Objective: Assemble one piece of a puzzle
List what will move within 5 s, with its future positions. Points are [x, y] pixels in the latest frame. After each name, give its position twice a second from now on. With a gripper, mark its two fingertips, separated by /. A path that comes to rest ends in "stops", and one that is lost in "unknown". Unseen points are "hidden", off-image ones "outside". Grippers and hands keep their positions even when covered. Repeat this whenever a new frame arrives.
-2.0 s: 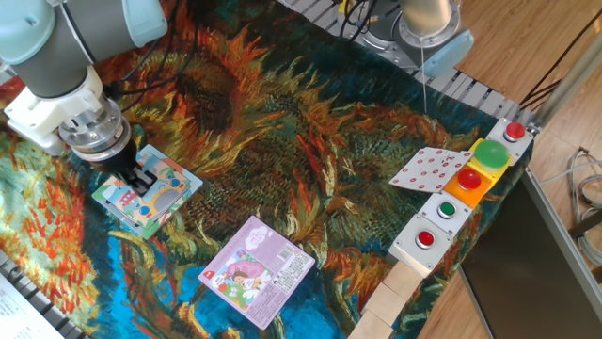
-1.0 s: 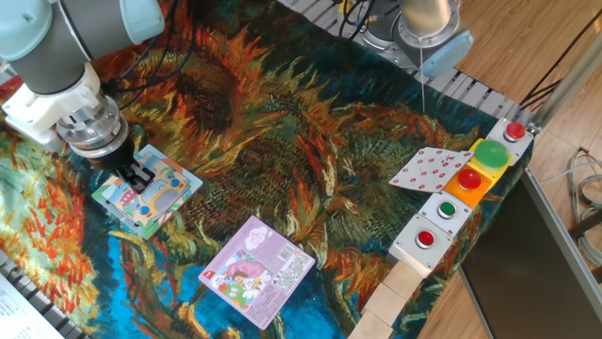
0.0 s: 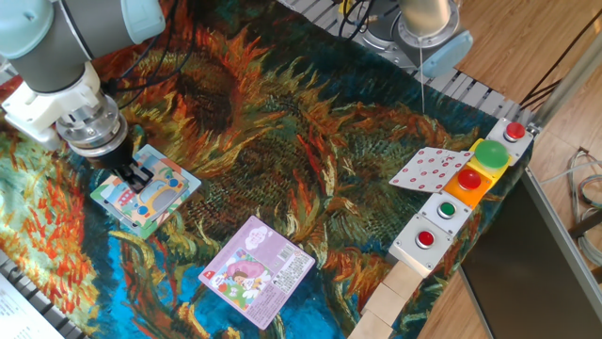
gripper: [140, 190]/[140, 189] [139, 190]/[139, 189] [137, 189]/[137, 188] [137, 188]/[136, 188] [136, 187]/[135, 186] [131, 184]/[131, 183] [128, 183]/[127, 182] [128, 181]/[128, 181] [131, 180]/[130, 179] stops

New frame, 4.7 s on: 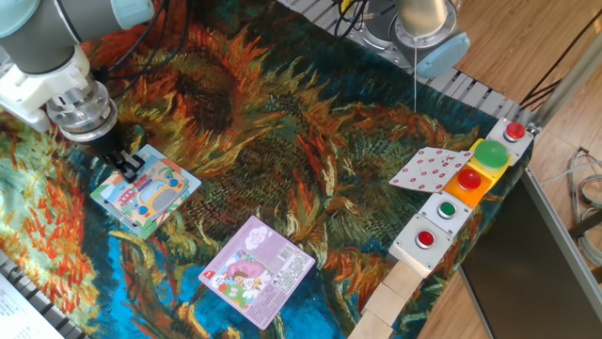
gripper: [133, 180]/[132, 179] [133, 179]/[133, 179] [130, 178]/[129, 178] [126, 178]/[126, 178] [118, 181]/[118, 180] [116, 183]/[116, 183] [117, 184]/[117, 183] [118, 182]/[118, 182] [117, 181]/[117, 181] [120, 184]/[119, 184] [126, 188]/[125, 188]

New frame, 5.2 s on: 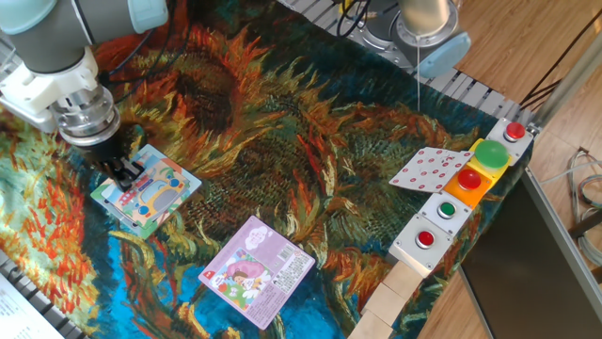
gripper: [127, 189]/[127, 188] [131, 190]/[131, 189] [132, 188]/[131, 188] [132, 187]/[132, 187] [131, 185]/[131, 184] [128, 183]/[127, 183] [124, 180]/[124, 180] [138, 179]/[137, 178] [135, 175]/[135, 175] [156, 178]/[156, 178] [158, 177]/[158, 177]

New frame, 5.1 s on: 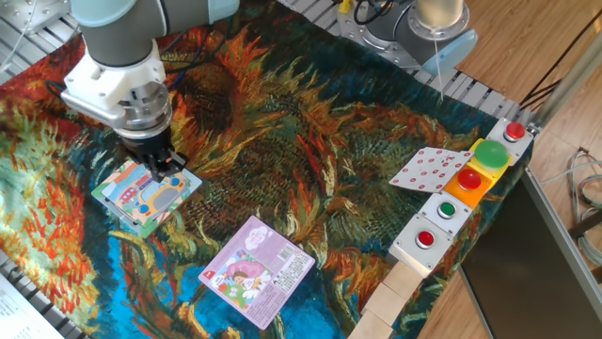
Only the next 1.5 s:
gripper: [161, 178]/[160, 177] [157, 176]/[157, 175] [166, 181]/[166, 180] [183, 182]/[182, 182]

